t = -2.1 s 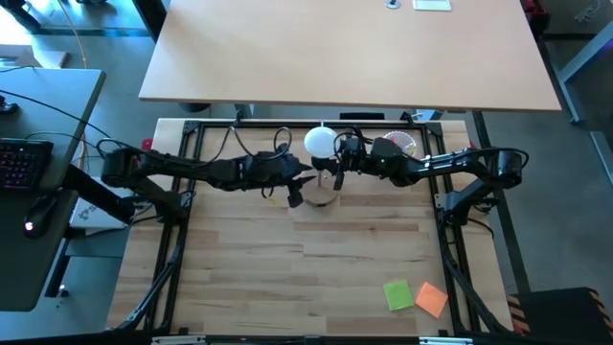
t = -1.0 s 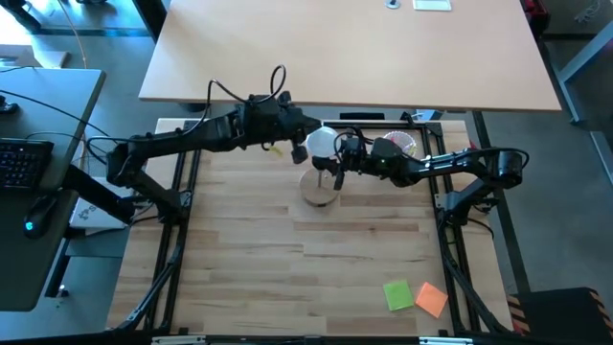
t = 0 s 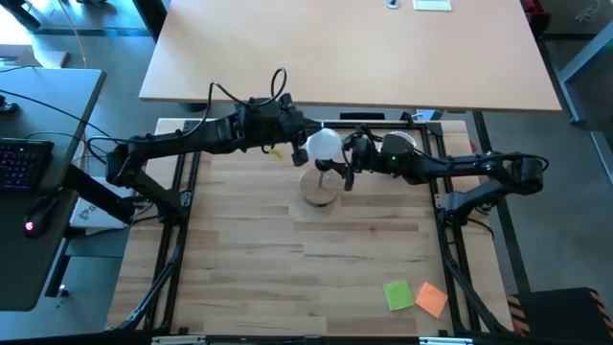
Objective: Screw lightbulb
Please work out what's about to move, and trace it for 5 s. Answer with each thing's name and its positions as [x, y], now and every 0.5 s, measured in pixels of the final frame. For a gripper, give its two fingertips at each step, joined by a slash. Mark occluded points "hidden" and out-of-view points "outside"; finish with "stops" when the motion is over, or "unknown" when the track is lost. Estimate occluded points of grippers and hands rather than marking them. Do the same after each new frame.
robot's left gripper: [320, 126]/[321, 130] [318, 123]/[319, 127] [303, 113]/[304, 117] [296, 132]/[297, 133] [307, 132]/[307, 132] [311, 131]/[311, 131] [310, 132]/[310, 132] [305, 133]/[305, 133] [307, 125]/[308, 127] [307, 125]/[308, 128] [317, 121]/[317, 121]
robot's right gripper: [322, 160]/[326, 145] [334, 157]/[340, 143] [335, 156]/[338, 141] [322, 159]/[325, 144] [316, 156]/[318, 142] stops

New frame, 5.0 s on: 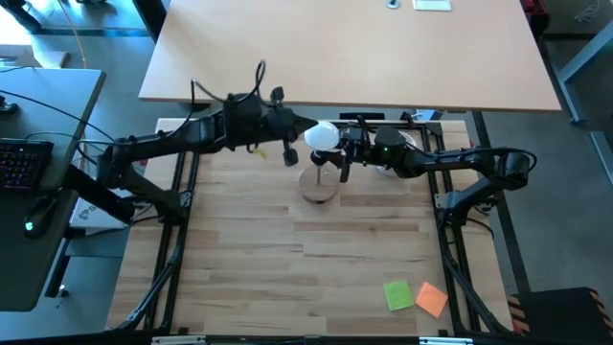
robot's left gripper: [317, 121]/[317, 121] [322, 129]/[322, 130] [322, 137]/[322, 137] [325, 143]/[325, 143] [323, 139]/[323, 139] [318, 131]/[318, 131] [318, 136]/[318, 136] [322, 140]/[322, 140] [321, 130]/[321, 130] [322, 129]/[322, 129] [318, 122]/[318, 122]
robot's right gripper: [316, 153]/[318, 146] [316, 154]/[318, 147] [316, 157]/[318, 149] [316, 160]/[319, 149] [322, 157]/[325, 145] [332, 157]/[334, 144] [332, 158]/[335, 146] [324, 160]/[327, 147] [322, 159]/[325, 143] [317, 153]/[319, 140] [317, 147]/[319, 139]

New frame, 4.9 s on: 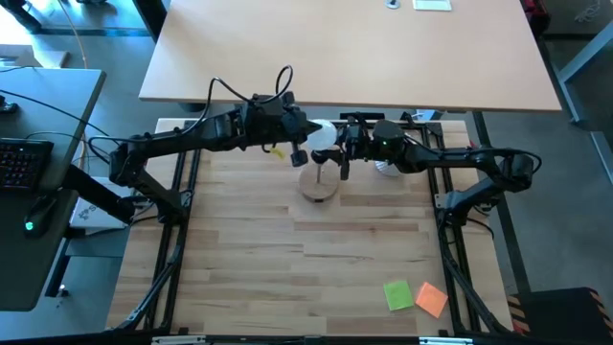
robot's left gripper: [320, 125]/[320, 125] [316, 120]/[316, 120] [317, 129]/[317, 129] [316, 128]/[316, 128] [304, 127]/[304, 127] [291, 141]/[291, 141] [293, 161]/[293, 161] [292, 169]/[292, 169] [293, 170]/[293, 170] [293, 168]/[293, 168] [291, 161]/[294, 166]

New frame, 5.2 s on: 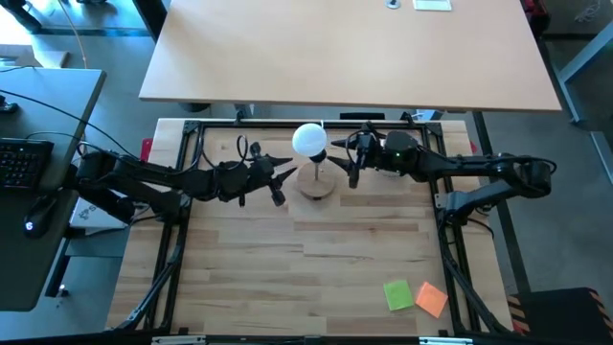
white light bulb: [309, 140] [309, 140] [309, 139] [309, 138] [311, 136] [322, 131] [328, 127] [319, 129] [321, 130] stops
robot's left gripper: [293, 159]/[296, 167] [289, 145]/[294, 154] [289, 139]/[295, 149] [290, 135]/[296, 144] [291, 134]/[296, 144] [288, 135]/[294, 144] [286, 136]/[292, 145] stops
robot's right gripper: [328, 157]/[332, 144] [327, 159]/[330, 146] [313, 156]/[317, 138] [309, 153]/[313, 136] [311, 147]/[312, 137] [313, 138]/[316, 129] [323, 142]/[324, 133] [313, 143]/[315, 135] [313, 143]/[315, 135] [322, 140]/[324, 132] [319, 144]/[321, 135]

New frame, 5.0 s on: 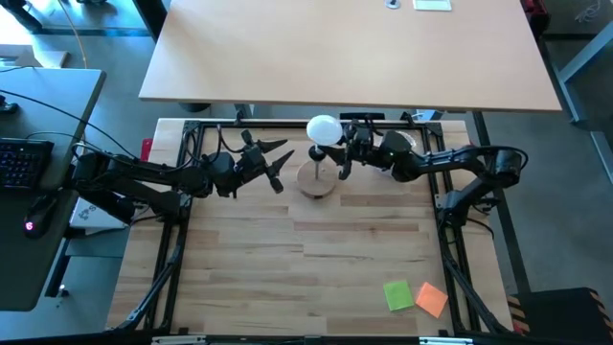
white light bulb: [324, 131] [321, 132] [319, 133] [312, 135] stops
robot's left gripper: [287, 140]/[293, 149] [287, 140]/[293, 149] [287, 140]/[293, 149] [287, 140]/[293, 149] [288, 140]/[294, 150] [284, 139]/[290, 147] [295, 135]/[299, 142] [297, 135]/[300, 143] [296, 137]/[299, 144] [286, 127]/[290, 133] [291, 123]/[295, 130]
robot's right gripper: [319, 144]/[321, 135] [316, 145]/[318, 137] [315, 147]/[317, 139] [314, 153]/[317, 141] [315, 151]/[319, 137] [327, 150]/[331, 134] [328, 146]/[328, 144] [327, 134]/[327, 134] [329, 127]/[329, 127] stops

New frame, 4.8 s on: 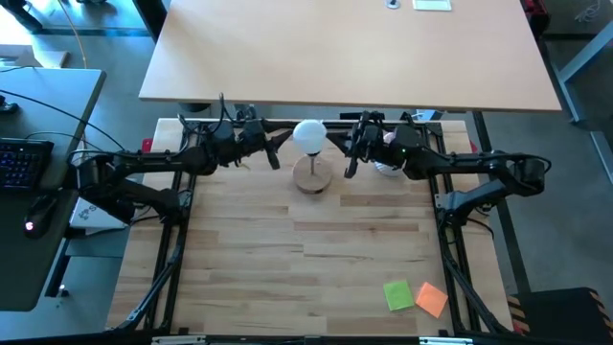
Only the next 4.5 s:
robot's left gripper: [291, 123]/[294, 130] [291, 123]/[295, 130] [286, 121]/[290, 127] [291, 122]/[295, 128] [286, 122]/[290, 128] [287, 125]/[289, 131] [289, 127]/[289, 127] [292, 124]/[292, 124] [284, 123]/[285, 123] [297, 134]/[297, 134]
robot's right gripper: [327, 134]/[327, 134] [335, 116]/[335, 116] [338, 126]/[338, 126] [331, 130]/[331, 130] [339, 112]/[339, 112] [336, 139]/[336, 139] [327, 156]/[327, 156] [326, 144]/[327, 144] [329, 142]/[330, 142] [325, 145]/[325, 145]

